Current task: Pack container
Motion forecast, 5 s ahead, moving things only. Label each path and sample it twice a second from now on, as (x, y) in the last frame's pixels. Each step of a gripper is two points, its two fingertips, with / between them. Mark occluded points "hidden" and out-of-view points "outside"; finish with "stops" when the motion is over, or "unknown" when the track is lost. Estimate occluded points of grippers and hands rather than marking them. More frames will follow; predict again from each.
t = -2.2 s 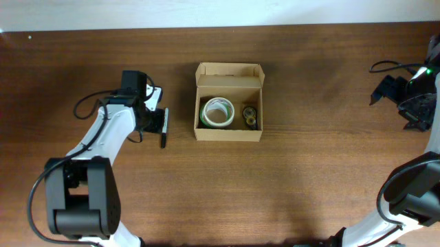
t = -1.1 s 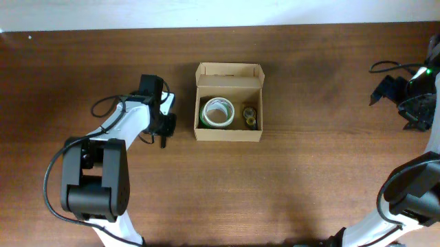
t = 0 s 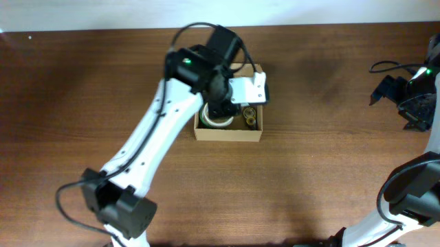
cardboard box with hinged lid: (229, 103) (229, 103) (229, 103) (229, 103) (229, 103) (229, 103) (229, 103) (229, 103) (229, 101) (229, 96) (230, 91)
robot's left gripper: (234, 105)/(234, 105) (233, 123)/(233, 123) (226, 123)/(226, 123) (226, 115)/(228, 129) (179, 49)/(193, 65) (91, 50)/(93, 50) (143, 68)/(143, 68) (179, 82)/(179, 82) (197, 83)/(197, 83) (202, 69)/(202, 69) (208, 67)/(208, 67)
robot's right gripper: (372, 104)/(403, 126) (372, 104)/(403, 126) (372, 104)/(403, 126) (372, 104)/(403, 126) (372, 104)/(403, 126) (373, 86)/(378, 91) (305, 78)/(305, 78) (286, 88)/(286, 88) (267, 93)/(267, 93) (263, 79)/(263, 79) (259, 70)/(259, 70)

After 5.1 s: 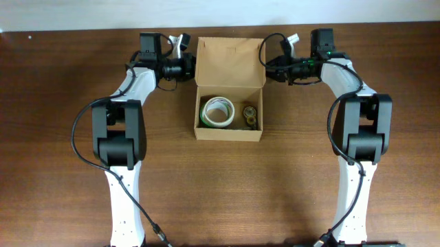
cardboard box with hinged lid: (230, 90) (229, 96) (229, 110) (229, 114) stops
robot's left gripper: (210, 67)/(210, 67) (207, 48)/(207, 48) (207, 76)/(207, 76) (200, 96)/(200, 96) (200, 118)/(200, 118) (204, 117)/(204, 117) (154, 64)/(157, 65) (101, 104)/(122, 105) (89, 153)/(135, 154) stops
robot's right gripper: (259, 70)/(259, 70) (251, 58)/(251, 58) (250, 78)/(250, 78) (247, 103)/(247, 103) (252, 126)/(252, 126) (261, 121)/(261, 121) (312, 67)/(312, 67) (385, 145)/(390, 145) (397, 215)/outside (396, 217)/outside (395, 190)/outside

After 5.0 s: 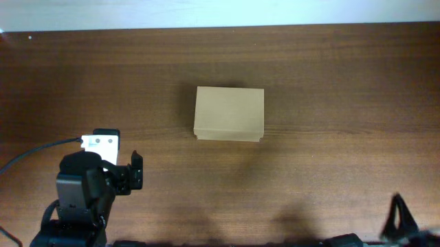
robot's left gripper: (90, 153)/(135, 154) (90, 153)/(135, 154) (90, 154)/(135, 154) (90, 154)/(135, 154) (90, 154)/(135, 154) (87, 154)/(133, 154) (59, 143)/(111, 135) (90, 147)/(132, 141) (107, 154)/(145, 151) stops
robot's right gripper: (395, 190)/outside (334, 155)/(370, 163) (329, 160)/(363, 167) (323, 165)/(356, 173) stops

